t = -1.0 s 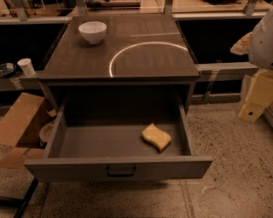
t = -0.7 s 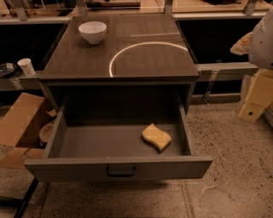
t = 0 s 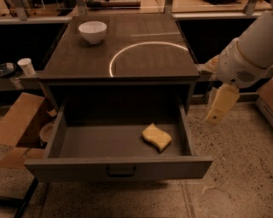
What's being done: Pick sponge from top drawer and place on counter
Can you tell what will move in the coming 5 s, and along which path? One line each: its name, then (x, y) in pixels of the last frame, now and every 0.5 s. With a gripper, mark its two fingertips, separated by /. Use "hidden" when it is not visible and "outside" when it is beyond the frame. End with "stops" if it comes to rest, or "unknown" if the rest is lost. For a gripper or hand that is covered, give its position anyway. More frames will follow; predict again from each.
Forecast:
yellow sponge: (157, 137) (157, 137) (157, 137) (157, 137) (157, 137) (157, 137) (157, 137) (156, 137) (155, 134) (157, 126) (159, 116)
robot gripper: (209, 125)/(205, 66) (186, 131)/(184, 83) (167, 142)/(168, 100) (165, 142)/(166, 100) (160, 141)/(160, 101) (157, 145)/(158, 105) (155, 149)/(157, 112) (154, 150)/(155, 120) (154, 145)/(154, 127) (156, 136)/(155, 118) (157, 126)/(156, 106)

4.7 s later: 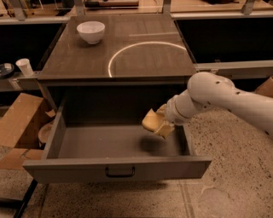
yellow sponge: (158, 123) (159, 112) (160, 100) (149, 66) (144, 54) (143, 48) (142, 39) (142, 31) (142, 32) (142, 37) (141, 49)
robot gripper: (157, 134)/(155, 115) (157, 123)/(156, 102) (157, 112)/(156, 89) (146, 79)/(147, 53) (142, 67)/(143, 40) (141, 61)/(143, 34) (140, 50)/(143, 26) (138, 41)/(143, 20) (138, 41)/(143, 23) (136, 44)/(145, 24) (133, 48)/(150, 20)

